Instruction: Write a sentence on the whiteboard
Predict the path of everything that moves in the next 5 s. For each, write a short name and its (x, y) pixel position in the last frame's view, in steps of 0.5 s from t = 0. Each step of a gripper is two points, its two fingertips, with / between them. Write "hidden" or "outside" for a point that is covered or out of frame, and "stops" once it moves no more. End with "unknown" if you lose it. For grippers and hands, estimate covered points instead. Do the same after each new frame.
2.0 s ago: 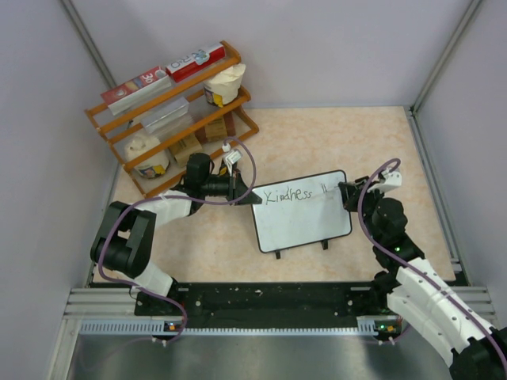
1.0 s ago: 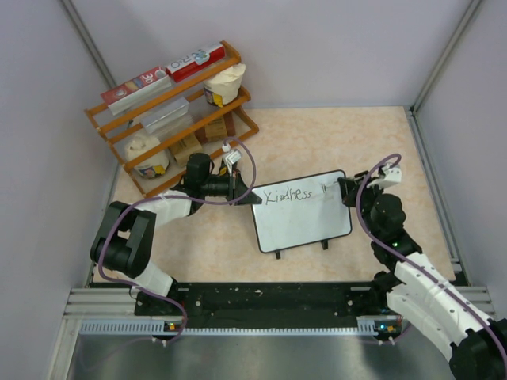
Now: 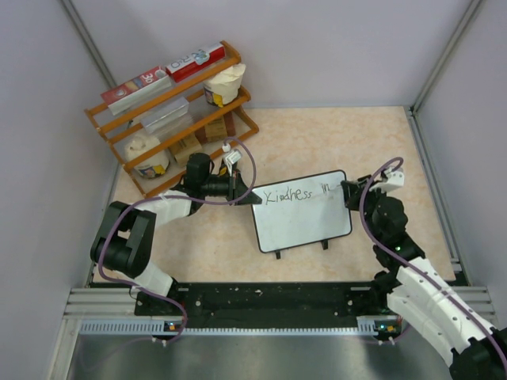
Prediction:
whiteboard marker: (348, 183) (351, 184) (332, 193) (308, 199) (290, 201) (286, 207) stops
robot's right gripper: (345, 181)/(346, 182) (347, 183)/(348, 183) (328, 192)/(329, 192) (293, 202)/(294, 201) (282, 198)/(283, 197) (280, 208)/(282, 207) stops

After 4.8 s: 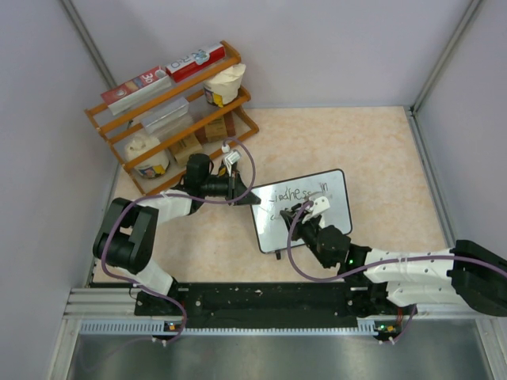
robot's right gripper: (283, 210)/(284, 209) (283, 209)/(284, 208) (281, 208)/(282, 208) (284, 210)/(285, 209) (289, 204)/(290, 204) (287, 207)/(288, 206) (290, 204)/(291, 204) (287, 205)/(288, 205) (286, 207)/(287, 206) (289, 207)/(290, 207) (295, 200)/(296, 200)

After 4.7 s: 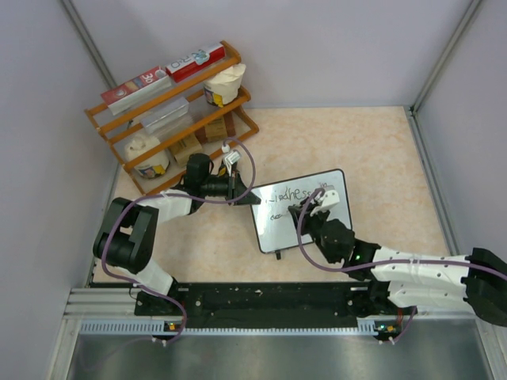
whiteboard marker: (295, 207) (295, 205) (295, 204) (297, 203) (300, 201) (297, 200) (298, 203) (300, 207) (302, 207) stops
robot's right gripper: (292, 205)/(293, 205) (296, 199)/(297, 199) (292, 203)/(293, 203) (293, 202)/(294, 202) (296, 199)/(297, 199) (293, 199)/(294, 199) (295, 202)/(296, 202) (296, 207)/(297, 206) (299, 207)/(300, 207) (301, 201)/(303, 201) (301, 201)/(302, 201)

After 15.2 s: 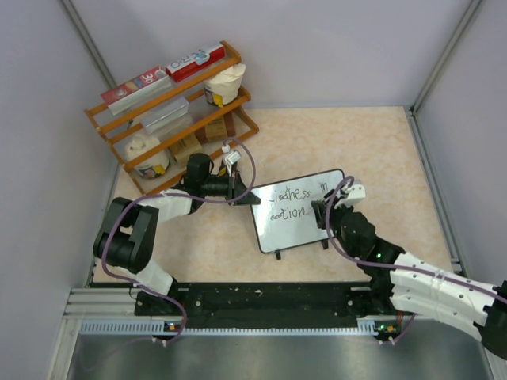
whiteboard marker: (318, 202) (326, 195) (325, 194) (325, 195) (326, 199) (326, 197) (328, 194) (331, 195) stops
robot's right gripper: (315, 201)/(316, 201) (321, 193)/(322, 193) (324, 192)/(325, 192) (322, 194)/(323, 194) (323, 199)/(324, 199) (322, 197)/(323, 197) (326, 192)/(327, 192) (328, 196)/(329, 196) (329, 199)/(330, 199) (330, 194)/(332, 194) (331, 192)/(332, 192)

